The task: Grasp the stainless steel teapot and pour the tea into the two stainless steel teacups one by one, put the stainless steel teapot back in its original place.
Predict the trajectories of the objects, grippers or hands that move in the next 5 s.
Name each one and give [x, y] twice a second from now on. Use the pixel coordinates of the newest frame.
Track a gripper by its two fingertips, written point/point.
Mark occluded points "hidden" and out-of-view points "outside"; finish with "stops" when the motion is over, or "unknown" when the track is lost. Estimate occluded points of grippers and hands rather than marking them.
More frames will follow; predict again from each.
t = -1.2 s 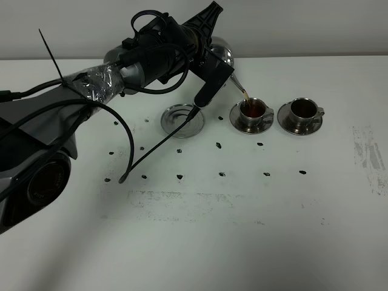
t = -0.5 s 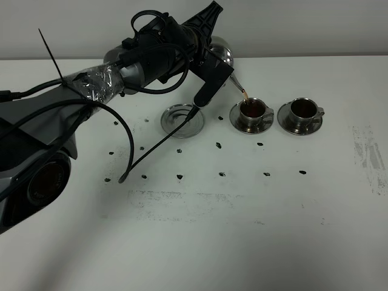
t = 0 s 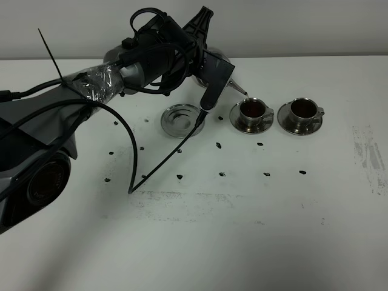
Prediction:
stainless steel teapot: [215, 67] [219, 74] [227, 95] [234, 118] [241, 139] [227, 138] [187, 110] [159, 90] [173, 97] [179, 105] [183, 107]
black robot gripper: [193, 59]/[196, 64] [194, 73]/[197, 77] [200, 95]/[203, 100] [205, 120]/[208, 126] [215, 142]/[218, 148] [203, 146]/[207, 151] [164, 126]/[169, 130] [136, 109]/[143, 113] [152, 111]/[159, 114] [158, 119]/[165, 122] [164, 121]/[170, 124]

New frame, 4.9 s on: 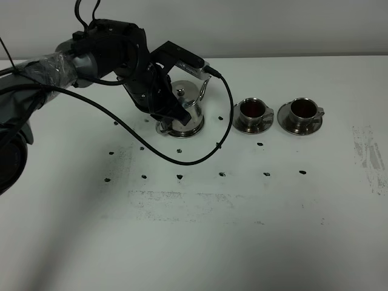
black robot gripper: [164, 121]/[170, 124] [164, 121]/[170, 124] [161, 120]/[175, 124] [164, 101]/[179, 105] outside outside outside outside outside outside outside

